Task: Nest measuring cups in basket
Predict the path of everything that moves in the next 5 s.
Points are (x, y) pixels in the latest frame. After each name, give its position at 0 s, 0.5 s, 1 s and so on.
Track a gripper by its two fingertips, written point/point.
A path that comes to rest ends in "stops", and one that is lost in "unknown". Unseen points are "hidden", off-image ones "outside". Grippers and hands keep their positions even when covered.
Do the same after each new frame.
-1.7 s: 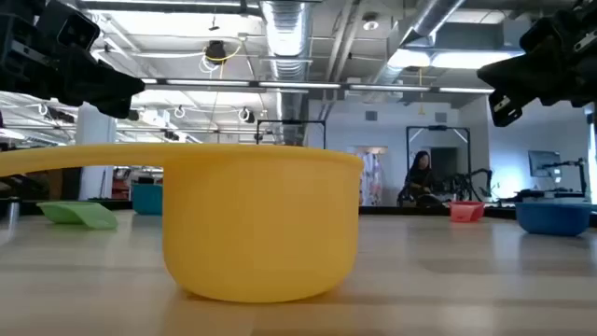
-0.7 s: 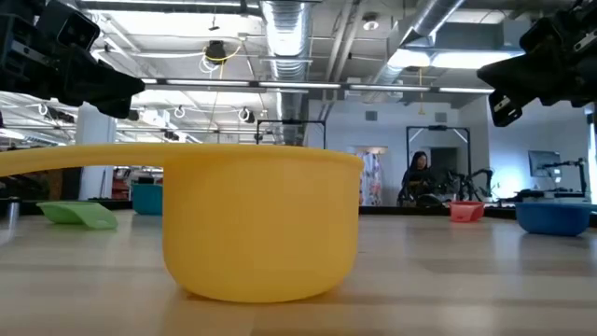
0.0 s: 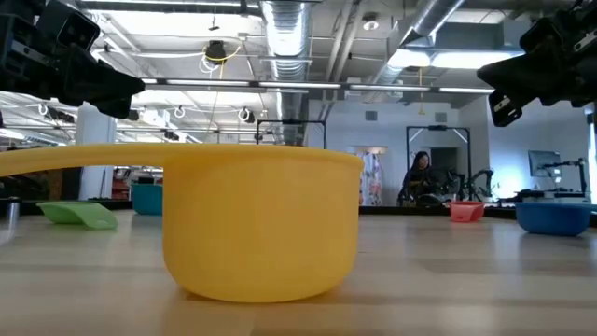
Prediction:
yellow measuring cup: (248, 218) (248, 218) (248, 218) (248, 218) (248, 218) (248, 218) (246, 205) (245, 172) (257, 137) (244, 116) (226, 113)
robot's left gripper: (140, 86)/(140, 86) (161, 96)/(161, 96) (171, 86)/(171, 86) (193, 69)/(194, 67) (186, 79)/(187, 65) (151, 118)/(151, 105) (143, 118)/(142, 106) (119, 119)/(117, 108) (147, 101)/(146, 88) (174, 71)/(177, 61) (157, 62)/(165, 58)
robot's right gripper: (483, 75)/(479, 79) (483, 75)/(479, 79) (461, 56)/(460, 62) (437, 109)/(437, 110) (380, 79)/(390, 105) (414, 104)/(444, 135) (306, 131)/(368, 178) (328, 193)/(372, 219) (318, 158)/(321, 160) (264, 123)/(264, 123) (234, 110)/(235, 110)

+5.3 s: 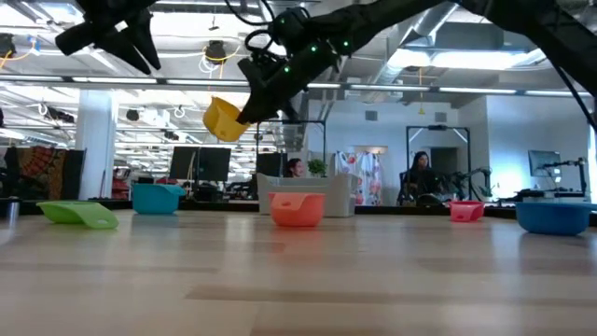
yellow measuring cup: (226, 119) (203, 138) (179, 137) (175, 138) (177, 131) (179, 123) (175, 118) (157, 135) (156, 168) (153, 181) (151, 192)
robot's left gripper: (157, 70)/(163, 67) (159, 89)/(167, 85) (143, 96)/(151, 93) (144, 102)/(153, 100) (166, 102)/(182, 96) (166, 104)/(177, 101) (167, 105)/(168, 105) (144, 125)/(144, 125) (138, 158)/(139, 158) (133, 166)/(140, 165) (138, 164)/(147, 161)
robot's right gripper: (237, 121)/(237, 121) (214, 140)/(215, 140) (192, 135)/(193, 135) (189, 143)/(189, 143) (192, 132)/(193, 133) (196, 115)/(196, 116) (193, 110)/(194, 112) (197, 113)/(206, 122) (202, 123)/(216, 136) (203, 126)/(218, 139) (211, 147)/(223, 156)

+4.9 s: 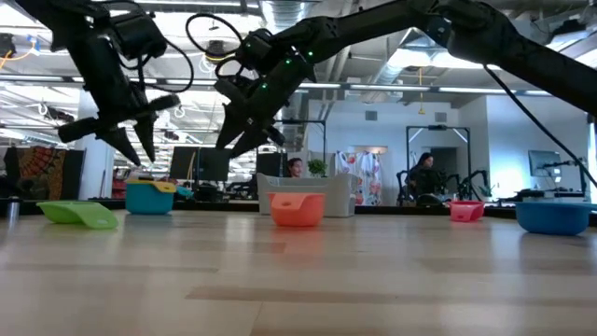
gray plastic basket: (308, 193) (305, 193) (303, 193) (300, 193) (300, 193) (300, 193) (296, 193) (288, 193) (282, 193) stops
robot's left gripper: (142, 163)/(153, 160) (125, 175)/(132, 173) (140, 185)/(145, 184) (159, 185)/(163, 184) (152, 178)/(156, 176) (149, 178)/(152, 177) (148, 178)/(152, 176) (149, 177)/(152, 176) (154, 172)/(157, 171) (113, 173)/(113, 173) (113, 173)/(114, 173)
robot's right gripper: (217, 147)/(230, 156) (200, 170)/(208, 175) (200, 180)/(205, 182) (194, 184)/(198, 185) (193, 173)/(197, 173) (197, 181)/(198, 181) (205, 189)/(205, 189) (193, 189)/(193, 189) (186, 189)/(186, 189) (193, 188)/(193, 188) (231, 191)/(231, 191)

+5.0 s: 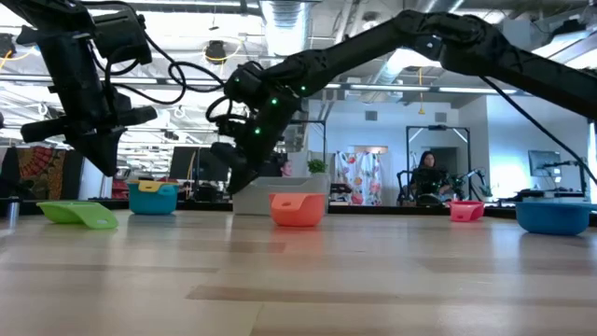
robot's left gripper: (113, 173)/(114, 173) (117, 194)/(117, 194) (128, 194)/(128, 194) (142, 195)/(142, 195) (147, 189)/(147, 189) (136, 148)/(136, 148) (143, 128)/(143, 128) (160, 127)/(163, 123) (173, 129)/(179, 121) (174, 132)/(180, 123) (172, 114)/(177, 104)
robot's right gripper: (231, 191)/(231, 191) (182, 162)/(182, 162) (184, 180)/(184, 180) (179, 194)/(179, 194) (196, 190)/(196, 190) (267, 142)/(270, 143) (355, 120)/(357, 121) (577, 97)/outside outside outside (534, 160)/(535, 160)

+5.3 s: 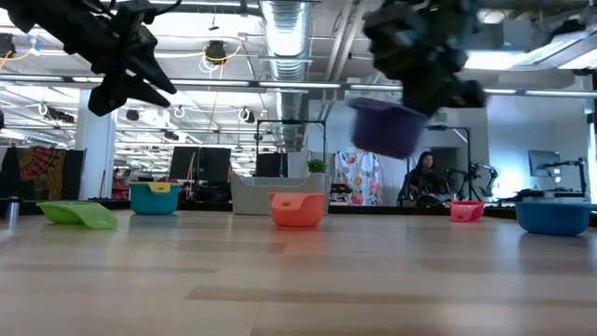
purple measuring cup: (388, 127) (329, 116) (271, 104) (247, 95) (232, 95) (178, 122) (149, 162) (148, 170) (152, 172) (152, 178) (152, 183)
robot's left gripper: (171, 102)/(175, 92) (210, 87)/(214, 76) (229, 92)/(238, 82) (235, 84)/(244, 71) (239, 80)/(239, 79) (174, 115)/(174, 115) (164, 147)/(164, 147) (160, 155)/(161, 154) (166, 148)/(174, 136) (150, 126)/(161, 116) (112, 158)/(120, 154)
robot's right gripper: (402, 135)/(403, 135) (330, 131)/(330, 131) (267, 122)/(268, 123) (258, 99)/(259, 100) (256, 96)/(257, 97) (269, 103)/(276, 111) (268, 102)/(278, 113) (269, 103)/(278, 113) (270, 104)/(279, 114) (271, 106)/(280, 116) (203, 135)/(207, 139)

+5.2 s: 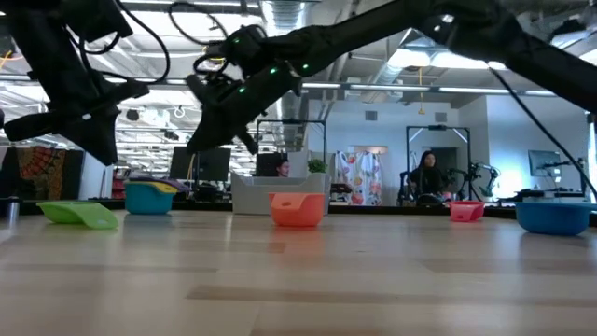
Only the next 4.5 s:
gray plastic basket: (281, 193) (275, 193) (269, 193) (268, 190) (289, 176) (313, 175) (328, 194) (327, 194) (320, 194) (310, 194)
robot's left gripper: (113, 162)/(115, 161) (110, 170)/(111, 170) (124, 178)/(125, 178) (140, 179)/(140, 179) (146, 157)/(147, 156) (146, 151)/(147, 151) (146, 148)/(146, 148) (135, 145)/(136, 145) stops
robot's right gripper: (188, 150)/(189, 150) (194, 185)/(194, 185) (189, 188)/(189, 188) (178, 182)/(178, 182) (237, 179)/(237, 179) (238, 160)/(239, 161) (283, 143)/(283, 143) (297, 176)/(297, 176) (262, 175)/(262, 175) (316, 144)/(316, 144)

